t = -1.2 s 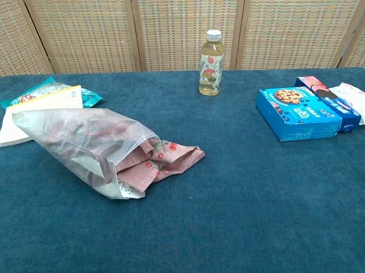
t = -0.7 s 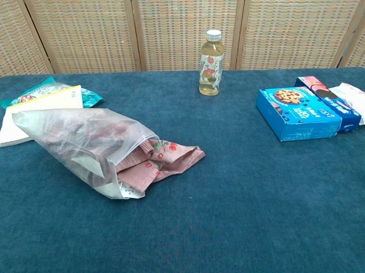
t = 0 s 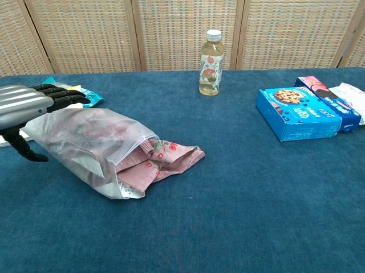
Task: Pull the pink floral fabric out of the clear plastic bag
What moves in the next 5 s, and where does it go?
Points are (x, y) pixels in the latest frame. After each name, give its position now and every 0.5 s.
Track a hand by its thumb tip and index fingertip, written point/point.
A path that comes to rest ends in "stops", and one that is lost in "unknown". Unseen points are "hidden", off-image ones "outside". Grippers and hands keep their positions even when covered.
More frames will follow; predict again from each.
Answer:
clear plastic bag: (89, 146) (92, 148) (87, 138) (114, 88) (180, 73) (217, 64) (222, 64) (224, 64) (223, 63) (217, 64) (196, 81)
pink floral fabric: (123, 150) (124, 150) (120, 140) (145, 82) (204, 68) (241, 57) (246, 57) (247, 57) (246, 56) (240, 58) (218, 78)
left robot hand: (47, 159)/(89, 102) (65, 167)/(104, 114) (74, 149)/(91, 118) (106, 113)/(111, 74) (164, 102)/(169, 59) (198, 91)/(202, 48) (206, 90)/(210, 47) (210, 91)/(213, 48) (211, 90)/(213, 47) (205, 89)/(207, 47) (184, 106)/(190, 64)
right robot hand: outside outside outside outside (364, 48)/(350, 5) (331, 61)/(293, 15) (300, 74)/(270, 23) (296, 63)/(269, 24) (296, 56)/(270, 26) (288, 54)/(265, 36) (261, 86)/(257, 77)

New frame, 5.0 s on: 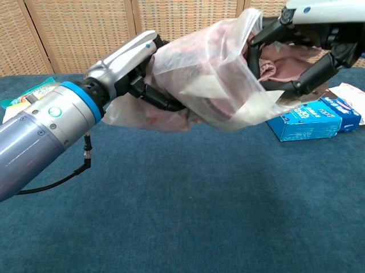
clear plastic bag: (196, 81) (177, 131) (181, 158) (180, 156) (181, 156) (181, 157) (181, 157) (167, 145) (109, 105) (26, 80) (9, 98)
pink floral fabric: (218, 78) (199, 131) (206, 161) (208, 161) (209, 162) (209, 162) (209, 162) (206, 151) (214, 116) (262, 111) (269, 113)
left robot hand: (184, 106)/(190, 64) (152, 145)/(161, 99) (130, 154)/(146, 97) (111, 138)/(131, 87) (109, 142)/(132, 110) (118, 135)/(129, 115) (121, 127)/(124, 118) (108, 115)/(109, 106) (65, 80)/(66, 69) outside outside
right robot hand: (261, 86)/(257, 77) (261, 138)/(255, 131) (264, 158)/(259, 150) (267, 158)/(262, 151) (267, 159)/(262, 152) (267, 160)/(263, 153) (268, 160)/(263, 152) (274, 148)/(268, 140) (305, 103)/(301, 97) (342, 60)/(339, 53) (356, 63)/(349, 57)

